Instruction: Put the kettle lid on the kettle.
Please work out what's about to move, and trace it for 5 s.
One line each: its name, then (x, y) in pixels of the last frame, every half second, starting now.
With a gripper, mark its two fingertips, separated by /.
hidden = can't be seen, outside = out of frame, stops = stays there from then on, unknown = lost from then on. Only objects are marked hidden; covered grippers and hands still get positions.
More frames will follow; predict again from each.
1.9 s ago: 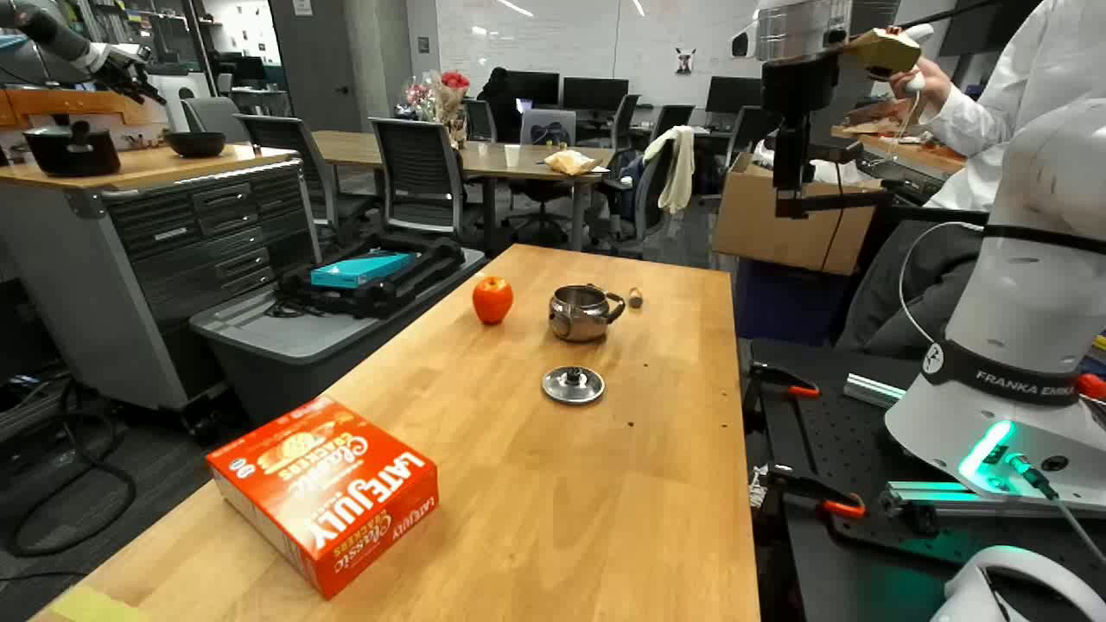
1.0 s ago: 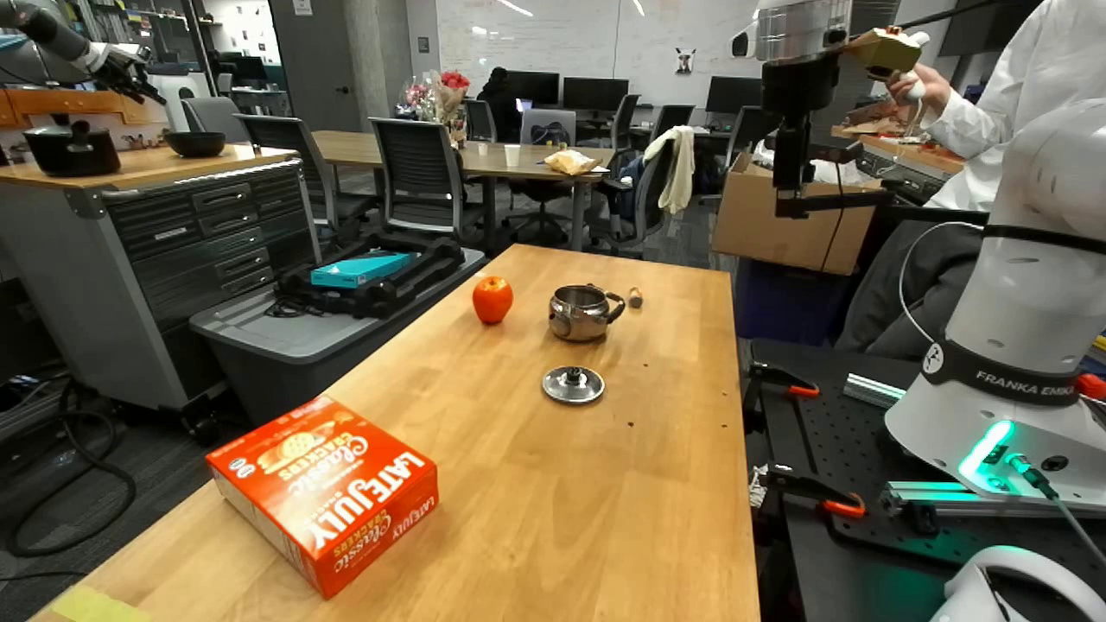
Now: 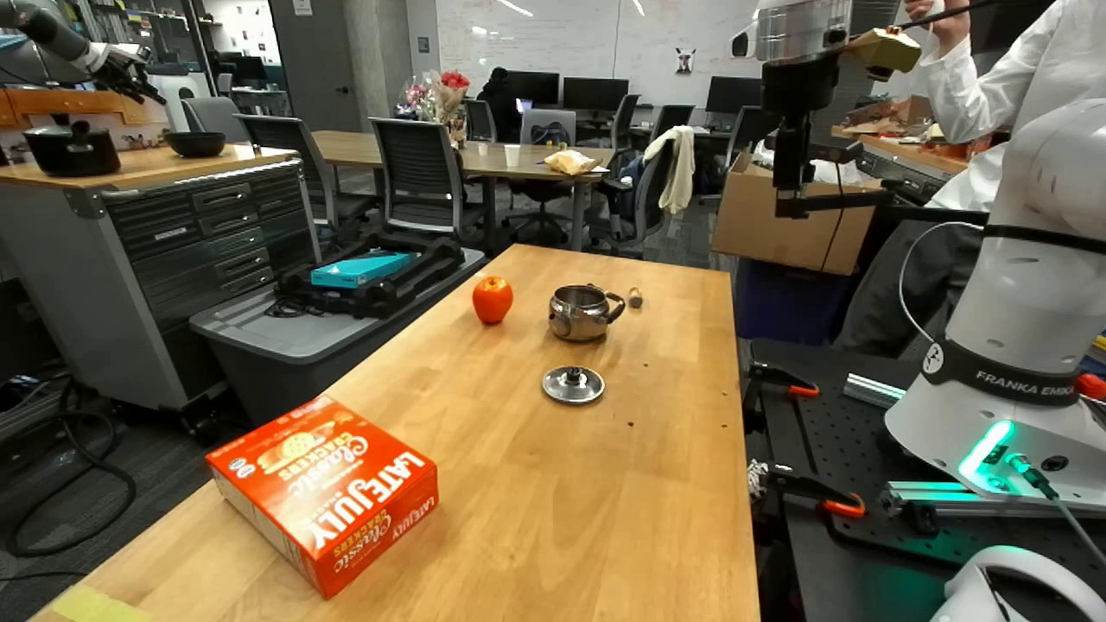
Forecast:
gripper: (789, 189)/(784, 214) (789, 189)/(784, 214) (773, 186)/(765, 210) (734, 190)/(721, 213) (703, 200)/(690, 224) (667, 214)/(653, 235) (631, 238)/(614, 259) (611, 270)/(595, 293) (598, 294)/(583, 320) (593, 316)/(579, 345) (590, 332)/(576, 362)

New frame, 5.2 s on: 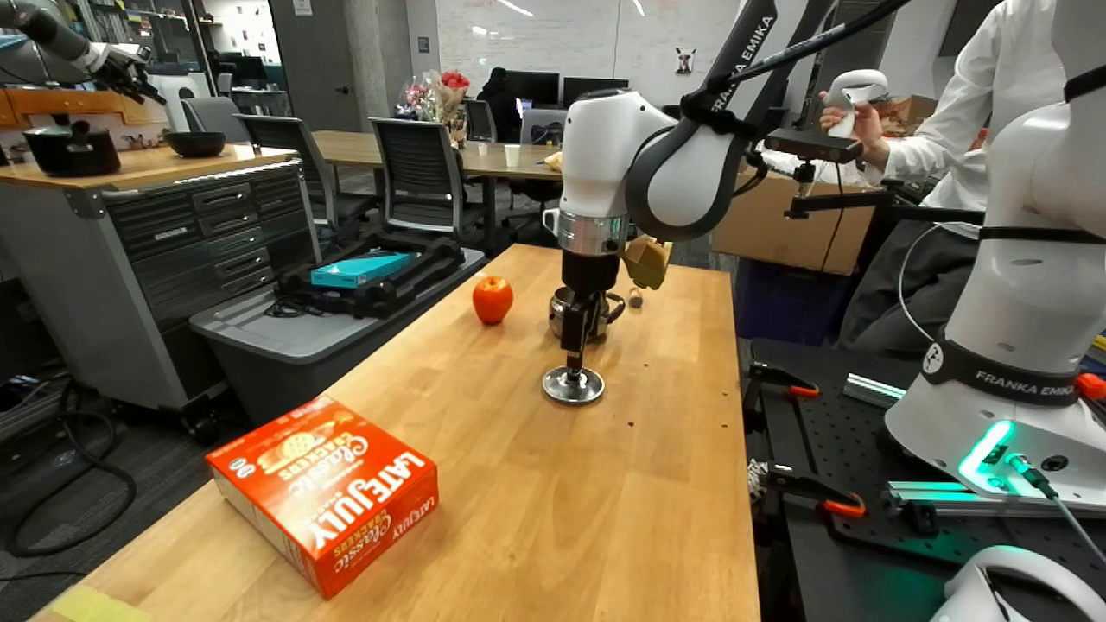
round metal kettle lid: (572, 384) (572, 384) (572, 384) (572, 384) (571, 383) (569, 379) (568, 369) (570, 353) (574, 335) (578, 311) (589, 285)
gripper: (589, 336)/(575, 366) (586, 341)/(572, 371) (582, 346)/(568, 377) (580, 362)/(571, 384) (577, 370)/(572, 380) (575, 368)/(570, 378) (572, 358)/(568, 368) (572, 343)/(568, 353) (579, 320)/(574, 330) (582, 299)/(577, 309) (594, 272)/(589, 281)

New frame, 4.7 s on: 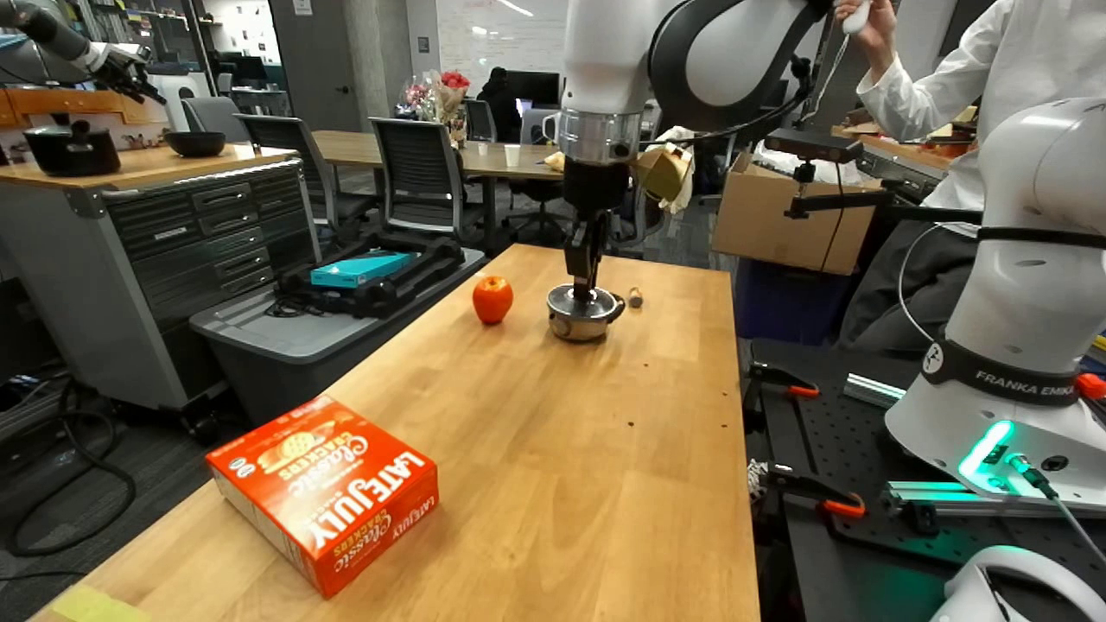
round metal kettle lid: (581, 301) (595, 271) (601, 240) (603, 220) (602, 202) (595, 216) (587, 229) (582, 245) (583, 267) (584, 278) (582, 283)
gripper: (586, 287)/(581, 296) (600, 256)/(595, 265) (608, 228)/(602, 234) (612, 208)/(604, 214) (612, 188)/(603, 192) (606, 196)/(597, 200) (595, 216)/(586, 219) (589, 236)/(581, 240) (590, 257)/(582, 262) (591, 268)/(583, 274) (588, 272)/(580, 277)

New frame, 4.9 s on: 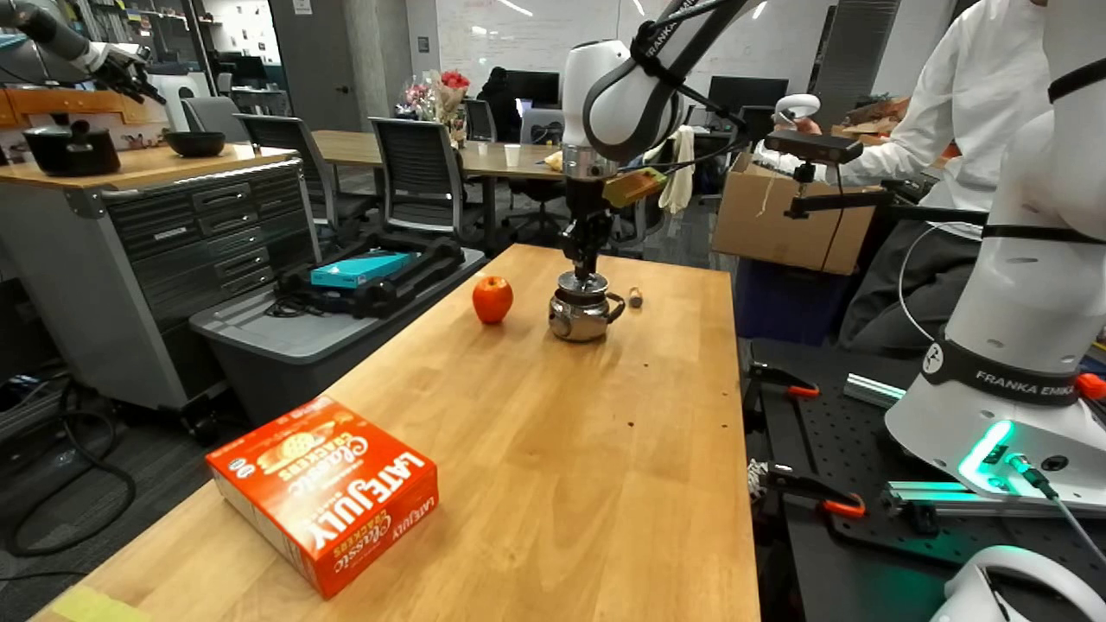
gripper: (589, 272)/(581, 277) (588, 275)/(580, 281) (586, 282)/(579, 287) (585, 286)/(577, 291) (589, 281)/(572, 294) (593, 272)/(571, 293) (610, 271)/(595, 296) (639, 267)/(627, 293) (661, 255)/(651, 280) (664, 228)/(656, 250) (667, 224)/(659, 245)

